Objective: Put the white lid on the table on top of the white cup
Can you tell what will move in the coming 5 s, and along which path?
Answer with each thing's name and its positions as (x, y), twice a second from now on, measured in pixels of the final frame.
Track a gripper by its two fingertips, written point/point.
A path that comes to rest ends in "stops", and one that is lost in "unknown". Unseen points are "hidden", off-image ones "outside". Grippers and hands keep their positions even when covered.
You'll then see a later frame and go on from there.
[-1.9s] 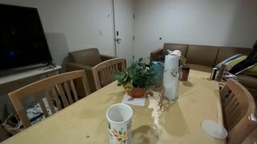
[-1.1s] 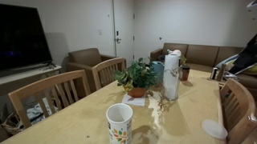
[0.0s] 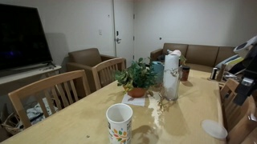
gripper: (236, 103)/(239, 95) (246, 108)/(239, 104) (255, 113)/(247, 111) outside/(249, 109) outside outside outside outside/(252, 121) outside/(250, 119) outside/(243, 121) outside/(232, 118)

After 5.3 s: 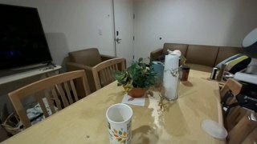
translucent white lid: (214, 129) (214, 129) (214, 129) (214, 129) (214, 129) (214, 129) (216, 129) (216, 128) (218, 130) (218, 130) (218, 125)
gripper: outside/(227, 117) (255, 138)/(224, 122) outside/(226, 127) (255, 142)/(228, 127) (241, 139)/(217, 124) (238, 142)/(214, 128) outside/(217, 130) outside/(217, 129) (235, 142)/(217, 130) (226, 140)/(221, 136) (226, 138)/(225, 136)

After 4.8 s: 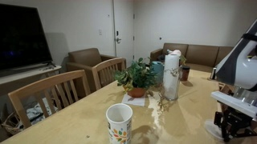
translucent white lid: (217, 130) (219, 118) (218, 94) (209, 90) (202, 88) (204, 94) (203, 87) (203, 79) (204, 72) (209, 72) (206, 71)
gripper: (226, 140)/(225, 139) (229, 127)/(227, 126) (225, 103)/(224, 102) (211, 98)/(210, 97) (211, 99)/(209, 98) (213, 102)/(212, 101) (213, 113)/(211, 113) (210, 93)/(209, 92) (214, 77)/(212, 77) (218, 76)/(216, 76) (215, 75)/(213, 75)

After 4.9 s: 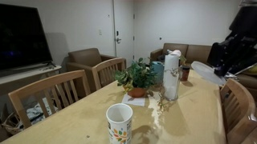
translucent white lid: (208, 73) (191, 60) (184, 63) (184, 66) (179, 66) (178, 65) (168, 64) (164, 65) (159, 66) (135, 69) (106, 66)
gripper: (216, 76)/(215, 76) (198, 62)/(197, 62) (186, 61)/(185, 62) (188, 65)/(187, 66) (186, 65)/(185, 65) (178, 60)/(177, 61) (171, 58)/(170, 60) (168, 58)/(167, 60) (163, 58)/(162, 59) (141, 60)/(141, 61) (113, 57)/(113, 58)

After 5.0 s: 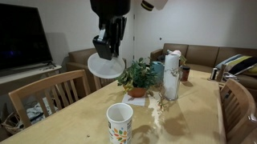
translucent white lid: (106, 66) (107, 72) (111, 90) (115, 108) (119, 114) (122, 116) (121, 114) (122, 114) (123, 115) (120, 118) (119, 120)
white cup with colorful leaf print: (120, 126) (120, 126) (120, 126) (120, 126) (120, 126) (120, 126) (120, 126) (118, 127) (115, 128) (112, 129) (111, 130)
gripper: (113, 57)/(113, 58) (114, 61)/(113, 63) (117, 82)/(116, 83) (121, 97)/(120, 98) (125, 102)/(124, 104) (129, 105)/(128, 106) (129, 105)/(128, 106) (132, 105)/(131, 106) (136, 103)/(133, 108) (136, 96)/(125, 111) (134, 94)/(120, 110)

